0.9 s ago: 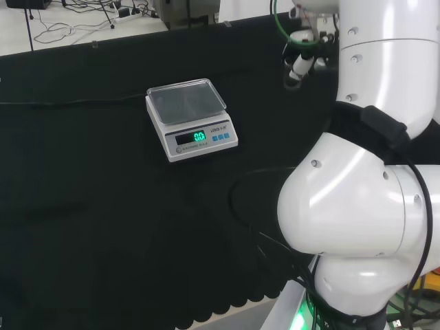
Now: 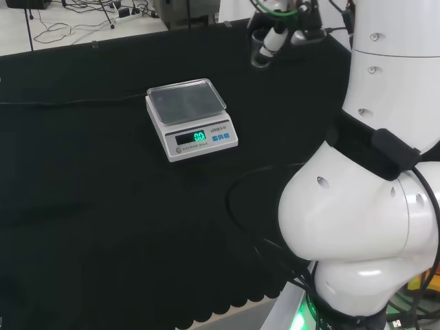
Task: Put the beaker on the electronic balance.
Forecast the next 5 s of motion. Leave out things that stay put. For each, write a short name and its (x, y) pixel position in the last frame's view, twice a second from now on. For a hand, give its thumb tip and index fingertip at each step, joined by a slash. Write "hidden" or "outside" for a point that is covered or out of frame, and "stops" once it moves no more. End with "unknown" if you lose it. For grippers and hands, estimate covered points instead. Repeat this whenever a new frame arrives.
clear glass beaker: (261, 50) (233, 57) (216, 68) (209, 79) (203, 82) (198, 86) (197, 88) (197, 89) (198, 90) (199, 91) (198, 93)
white robot hand: (260, 60)/(250, 44) (232, 68)/(222, 51) (215, 78)/(204, 63) (210, 88)/(196, 71) (204, 92)/(190, 79) (199, 95)/(186, 84) (198, 97)/(185, 85) (197, 98)/(185, 87) (197, 99)/(186, 88) (196, 100)/(186, 87) (194, 98)/(181, 77)

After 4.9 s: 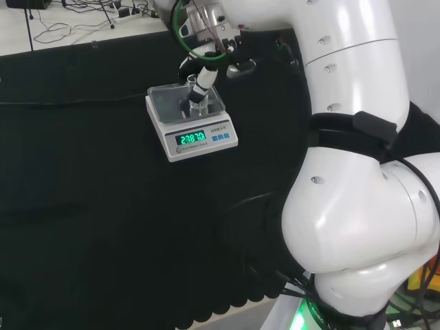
clear glass beaker: (198, 93) (197, 95) (202, 94) (198, 93) (194, 93) (195, 96) (195, 96) (190, 98) stops
white robot hand: (194, 99)/(181, 78) (192, 96)/(180, 72) (201, 100)/(191, 88) (195, 101)/(187, 86) (190, 102)/(185, 84) (191, 105)/(186, 86) (190, 105)/(184, 86) (180, 105)/(177, 81) (180, 99)/(173, 73) (181, 95)/(172, 68) (184, 92)/(175, 64)

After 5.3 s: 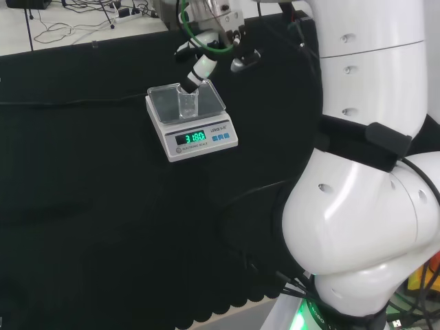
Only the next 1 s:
white robot hand: (186, 88)/(177, 59) (202, 78)/(191, 46) (214, 70)/(202, 35)

